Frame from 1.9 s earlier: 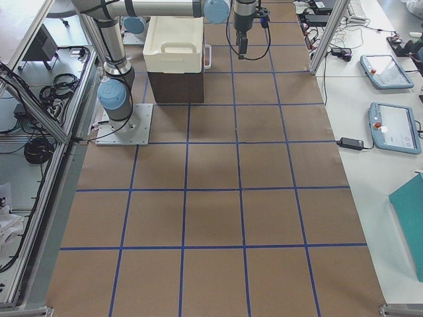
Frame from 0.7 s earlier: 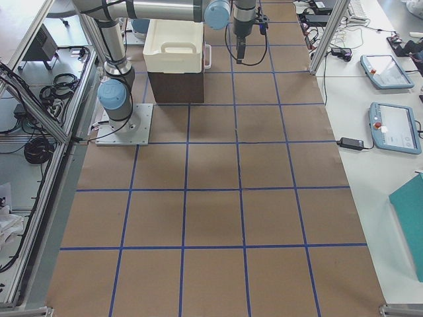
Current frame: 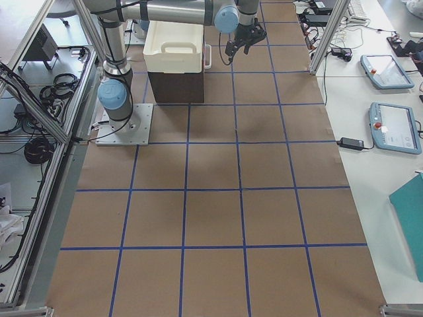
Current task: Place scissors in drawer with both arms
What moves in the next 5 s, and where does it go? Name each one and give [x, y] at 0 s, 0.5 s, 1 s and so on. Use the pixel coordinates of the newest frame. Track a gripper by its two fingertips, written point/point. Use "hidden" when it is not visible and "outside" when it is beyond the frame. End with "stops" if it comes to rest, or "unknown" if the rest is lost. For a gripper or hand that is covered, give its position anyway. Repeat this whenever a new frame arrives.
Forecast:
robot's left gripper: outside outside [244, 1]/[232, 0] [243, 7]/[231, 6] [243, 10]/[231, 9] [243, 11]/[232, 10] [241, 12]/[233, 11] [240, 12]/[234, 12] [240, 11]/[235, 11] [240, 8]/[235, 8] [240, 3]/[235, 2]
robot's right gripper: [245, 54]/[231, 61] [239, 57]/[223, 58] [234, 57]/[218, 54] [230, 58]/[215, 55] [228, 59]/[213, 55] [226, 60]/[211, 55] [223, 63]/[209, 57] [223, 64]/[209, 58] [222, 66]/[208, 60] stops

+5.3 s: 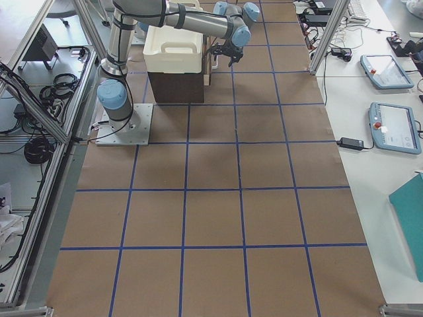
wooden drawer with white handle: [194, 60] [200, 60] [205, 60] [210, 60] [212, 60] [215, 61] [219, 61] [222, 62] stops
robot's left gripper: outside outside outside outside outside outside outside stops
robot's right gripper: [228, 66]/[214, 62] [235, 64]/[221, 62] [240, 62]/[226, 62] [245, 61]/[230, 61] [248, 61]/[234, 62] [252, 61]/[237, 63] [255, 61]/[241, 63] [257, 61]/[243, 64] [258, 62]/[244, 64] [261, 53]/[246, 57] [262, 41]/[251, 50]

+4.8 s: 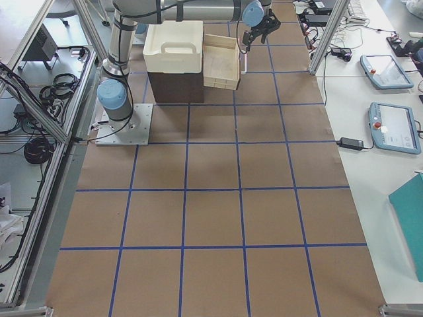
orange-handled scissors: hidden hidden hidden hidden [224, 44] [222, 50] [220, 54] [219, 56] stops
robot's left gripper: outside [231, 11]/[224, 11] [228, 24]/[222, 24] [229, 35]/[222, 35] [227, 45]/[220, 45] [225, 52]/[218, 52] [223, 56]/[216, 56] [222, 57]/[215, 57] [227, 56]/[215, 55] [234, 40]/[222, 41] [240, 10]/[229, 14]
robot's right gripper: [262, 44]/[249, 51] [262, 39]/[254, 51] [252, 42]/[250, 55] [242, 40]/[245, 53] [232, 41]/[236, 54] [230, 40]/[235, 53] [229, 41]/[233, 54] stops

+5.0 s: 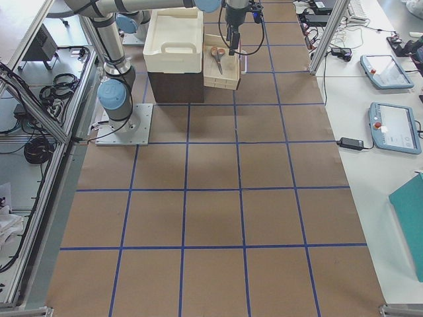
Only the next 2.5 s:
robot's left gripper: [240, 11]/[229, 15] outside outside stops

